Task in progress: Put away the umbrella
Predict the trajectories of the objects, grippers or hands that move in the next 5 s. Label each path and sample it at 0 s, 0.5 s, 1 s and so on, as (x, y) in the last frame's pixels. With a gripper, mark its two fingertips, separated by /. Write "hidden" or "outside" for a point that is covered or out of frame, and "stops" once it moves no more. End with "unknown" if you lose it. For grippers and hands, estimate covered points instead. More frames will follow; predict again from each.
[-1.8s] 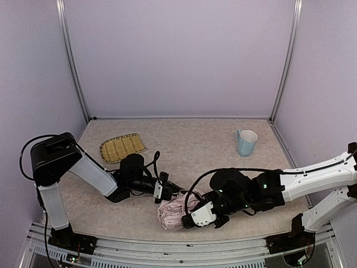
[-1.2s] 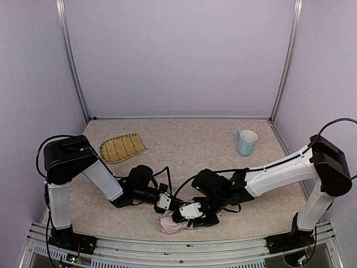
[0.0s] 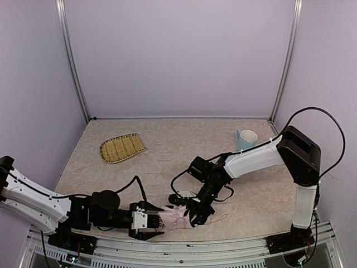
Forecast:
pink folded umbrella: (182, 218) (182, 217) (187, 214) (196, 211) (204, 207) (201, 205) (198, 204) (197, 202) (195, 181) (189, 158) (186, 150)
robot's left gripper: (164, 210)/(164, 232) (176, 209)/(175, 230) (182, 213)/(181, 226) (187, 212)/(186, 223) (188, 212)/(186, 219) (187, 211)/(185, 218) (181, 204)/(176, 223) (154, 163)/(162, 190) (171, 181)/(175, 202) (170, 169)/(179, 190) (185, 174)/(190, 193)
robot's right gripper: (190, 227)/(188, 224) (190, 227)/(189, 224) (198, 226)/(196, 218) (216, 219)/(217, 197) (205, 224)/(201, 198) (199, 216)/(197, 198) (199, 212)/(198, 204) (200, 210)/(199, 201) (197, 171)/(197, 162) (192, 155)/(192, 146) (191, 153)/(191, 145)

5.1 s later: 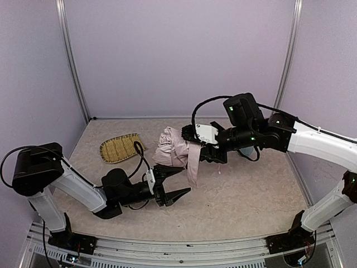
pink folded umbrella: (186, 149) (186, 148) (185, 162) (184, 179) (183, 195) (186, 204) (187, 208) (185, 210) (184, 210) (185, 210) (188, 210)
robot's left gripper: (184, 169)/(191, 189) (195, 181)/(195, 182) (173, 174)/(173, 174) (181, 170)/(181, 170) (181, 176)/(181, 176) (174, 189)/(174, 189) (160, 138)/(169, 152) (163, 188)/(168, 212) (177, 198)/(178, 219) (177, 210)/(177, 216) (179, 212)/(179, 217)
robot's right gripper: (191, 154)/(191, 145) (192, 151)/(192, 142) (203, 149)/(204, 141) (201, 176)/(198, 168) (192, 208)/(190, 202) (188, 217)/(186, 212) (190, 218)/(189, 213) (191, 218)/(190, 213) (191, 218)/(190, 214) (191, 216)/(190, 211) (202, 213)/(199, 192)

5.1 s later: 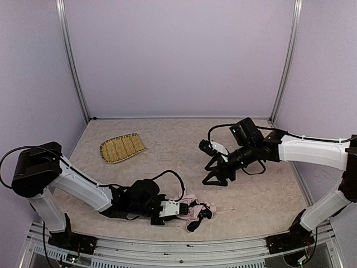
pink folded umbrella: (189, 210) (189, 211) (189, 211) (190, 208) (196, 202) (199, 209) (197, 213) (193, 217) (194, 218) (197, 216) (197, 211)
robot's left gripper: (179, 212)/(179, 217) (180, 213)/(179, 218) (180, 213)/(179, 218) (179, 209)/(179, 214) (182, 202)/(182, 207) (188, 208)/(188, 212) (186, 202)/(187, 219) (177, 201)/(180, 225) (181, 198)/(183, 222) (185, 209)/(185, 215) (183, 207)/(184, 212)
robot's right gripper: (203, 183)/(206, 170) (190, 189)/(195, 187) (176, 199)/(176, 199) (179, 188)/(179, 188) (184, 185)/(184, 185) (189, 198)/(189, 198) (188, 201)/(188, 201) (185, 204)/(185, 204) (184, 204)/(184, 204) (184, 207)/(183, 203) (192, 210)/(190, 198)

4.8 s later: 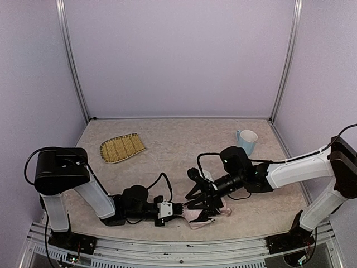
pink folded umbrella: (197, 212) (197, 210) (194, 206) (191, 203) (190, 209) (191, 213) (186, 222) (185, 224) (186, 221) (188, 218) (191, 214)
robot's left gripper: (184, 208)/(184, 213) (183, 207)/(183, 211) (181, 208)/(181, 212) (172, 195)/(175, 220) (173, 171)/(179, 176) (169, 180)/(179, 183) (167, 184)/(172, 200) (171, 179)/(175, 203) (172, 210)/(168, 236) (181, 214)/(178, 233) (184, 210)/(183, 222)
robot's right gripper: (188, 207)/(186, 199) (197, 219)/(196, 194) (197, 221)/(196, 201) (195, 211)/(195, 207) (192, 217)/(192, 213) (194, 222)/(193, 217) (190, 230)/(189, 226) (192, 231)/(191, 229) (191, 228)/(191, 227) (192, 227)/(192, 225) (199, 219)/(200, 202)

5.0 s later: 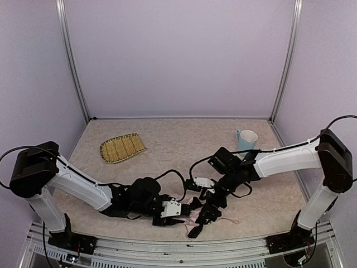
pink folded umbrella: (191, 214) (192, 213) (187, 214) (182, 213) (182, 201) (180, 149) (180, 126) (183, 131) (191, 136) (187, 172) (185, 200)
robot's left gripper: (184, 210)/(182, 222) (183, 210)/(182, 222) (174, 208)/(173, 220) (173, 206)/(172, 219) (158, 176)/(167, 203) (139, 140)/(151, 160) (166, 157)/(174, 179) (187, 170)/(187, 171) (179, 162)/(179, 162) (185, 141)/(185, 141) (180, 175)/(180, 175)
robot's right gripper: (199, 217)/(201, 199) (195, 218)/(194, 194) (193, 227)/(194, 206) (183, 219)/(183, 210) (185, 209)/(186, 206) (184, 152)/(185, 148) (185, 131)/(185, 126) (185, 136)/(185, 131) (198, 135)/(197, 130) (195, 184)/(194, 178) (187, 208)/(187, 204)

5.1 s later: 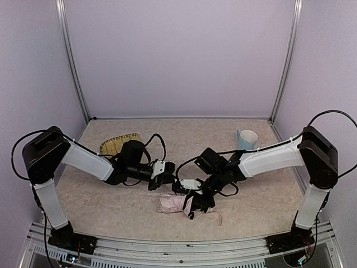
pink folded umbrella: (185, 204) (184, 202) (184, 200) (186, 202) (188, 203) (192, 204) (194, 206) stops
robot's left gripper: (179, 179)/(179, 179) (181, 171)/(181, 171) (171, 142)/(175, 147) (165, 166)/(171, 189) (177, 194)/(176, 215) (180, 204)/(180, 210) (182, 203)/(182, 211) stops
robot's right gripper: (189, 211)/(189, 207) (188, 208)/(188, 205) (188, 207)/(188, 204) (188, 206)/(189, 204) (192, 213)/(192, 211) (195, 212)/(195, 209) (207, 214)/(211, 199) (205, 162)/(213, 157) (190, 184)/(201, 176) (188, 186)/(188, 186) (189, 174)/(189, 174)

